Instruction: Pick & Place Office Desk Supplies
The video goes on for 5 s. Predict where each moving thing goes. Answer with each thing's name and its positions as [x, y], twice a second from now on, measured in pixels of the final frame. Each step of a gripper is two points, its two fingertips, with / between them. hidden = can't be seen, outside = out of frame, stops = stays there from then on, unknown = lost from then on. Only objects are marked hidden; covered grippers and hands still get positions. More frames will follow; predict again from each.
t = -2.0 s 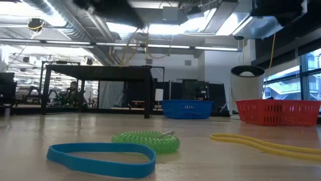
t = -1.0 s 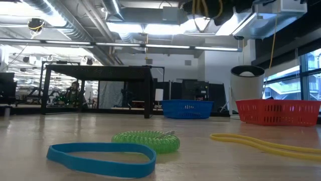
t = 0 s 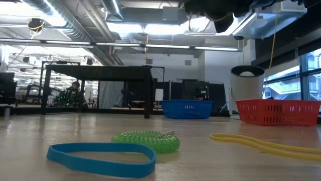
yellow rubber band: [212, 12] [244, 27] [269, 66] [282, 86] [283, 99] hidden hidden hidden hidden hidden hidden
green coil keychain: [146, 142] [146, 142] [146, 142] [146, 142] [146, 142] [146, 142] [146, 142] [145, 141] [143, 139] [141, 133] [138, 97]
robot's left gripper: outside [193, 0]/outside [188, 11]/[196, 4] [185, 15]/[193, 9] [184, 18]/[192, 12] [184, 18]/[192, 13] [155, 50]/[152, 41] [152, 100]/[143, 96] [157, 139]/[143, 139] [144, 144]/[139, 145] [155, 94]/[154, 95]
robot's right gripper: [185, 9]/[185, 10] [213, 27]/[213, 27] [261, 73]/[261, 74] [263, 94]/[263, 94] [261, 102]/[262, 102] [257, 102]/[260, 97] [245, 80]/[247, 77] [244, 78]/[246, 75] [242, 76]/[245, 74] stops

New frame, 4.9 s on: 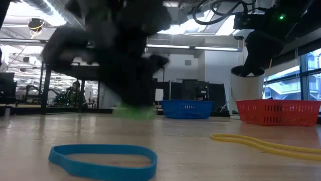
green coil keychain: [134, 112] [153, 39] [156, 19] [160, 21] [166, 26] [174, 33] [185, 45] [188, 70] hidden hidden hidden
robot's left gripper: [148, 116]/[147, 116] [165, 33]/[165, 33] [156, 17]/[157, 17] [163, 21]/[164, 22] [173, 18]/[174, 18] [176, 18]/[177, 18] [174, 18]/[179, 18] [171, 19]/[180, 18] [171, 20]/[180, 20] [173, 22]/[182, 22] [104, 56]/[93, 41]
robot's right gripper: [242, 76]/[244, 73] [222, 64]/[226, 65] [197, 32]/[199, 38] [172, 18]/[173, 26] [169, 22]/[172, 29] [171, 26]/[172, 28] [177, 43]/[178, 44] [183, 72]/[184, 72] [181, 100]/[182, 100] [182, 93]/[188, 94] [192, 61]/[197, 64]

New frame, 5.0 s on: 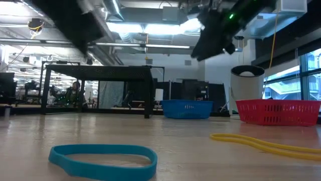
blue rubber band: hidden hidden hidden hidden hidden hidden [92, 47] [153, 7] [170, 5] [178, 9] [182, 14]
robot's left gripper: [88, 62]/[75, 48] outside outside outside outside [26, 118]/[26, 118] [116, 22]/[116, 22] outside [179, 1]/[179, 1] outside outside
robot's right gripper: [191, 58]/[197, 61] [196, 41]/[200, 45] [196, 40]/[201, 44] [196, 40]/[201, 45] [196, 40]/[201, 45] [196, 40]/[201, 45] [196, 41]/[200, 46] [183, 10]/[179, 23] [183, 5]/[179, 20] [179, 4]/[176, 17] [177, 10]/[177, 11]

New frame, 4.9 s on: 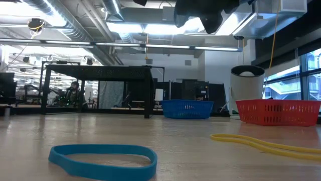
blue rubber band: [180, 13] [186, 17] [214, 33] [270, 69] [274, 89] [276, 90] [276, 96] hidden hidden hidden hidden
robot's left gripper: outside outside [175, 23]/[179, 22] [176, 22]/[180, 21] [177, 22]/[181, 22] [177, 22]/[181, 22] [177, 22]/[181, 22] [179, 21]/[182, 20] [176, 18]/[178, 16] [170, 24]/[172, 22] [156, 34]/[155, 34]
robot's right gripper: [177, 10]/[177, 11] [178, 12]/[178, 12] [207, 33]/[207, 34] [264, 73]/[264, 73] [272, 93]/[272, 93] [271, 94]/[271, 94] [272, 96]/[273, 95] [269, 95]/[274, 94] [257, 63]/[256, 69] [258, 80]/[244, 81] [230, 127]/[212, 124]

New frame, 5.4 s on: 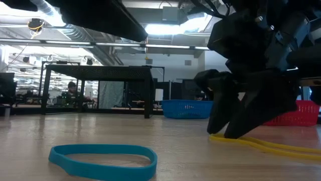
yellow rubber band: [268, 146] [268, 146] [246, 130] [205, 31] [215, 27] [238, 51] [253, 71] [269, 83] [281, 86] hidden hidden
robot's left gripper: [146, 38]/[143, 39] [143, 42]/[140, 43] stops
robot's right gripper: [227, 147]/[212, 141] [218, 145]/[218, 145] [204, 103]/[204, 103] [198, 8]/[198, 8] outside [240, 24]/[240, 24] [259, 50]/[259, 50] [285, 63]/[285, 63] [288, 65]/[288, 65] [277, 62]/[278, 63] [249, 27]/[247, 34]

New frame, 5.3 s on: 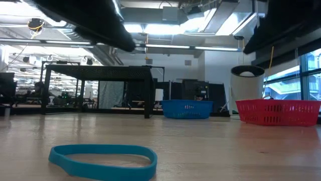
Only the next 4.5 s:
blue rubber band: [103, 162] [103, 162] [103, 162] [103, 162] [104, 153] [125, 99] [146, 45] [156, 22] [158, 19] [160, 18]
robot's left gripper: [133, 48]/[129, 42] [28, 85]/outside [91, 102]/[44, 104] [129, 152]/[81, 163] [136, 159]/[101, 171] [117, 164]/[116, 164] [165, 38]/[165, 38] [166, 12]/[166, 12] stops
robot's right gripper: [247, 49]/[245, 54] [293, 78]/[277, 85] [289, 81]/[273, 87] [289, 82]/[273, 88] [289, 82]/[273, 88] [289, 82]/[273, 88] [262, 81]/[251, 84] [195, 43]/[194, 47] [177, 20]/[176, 30] [176, 11]/[174, 25]

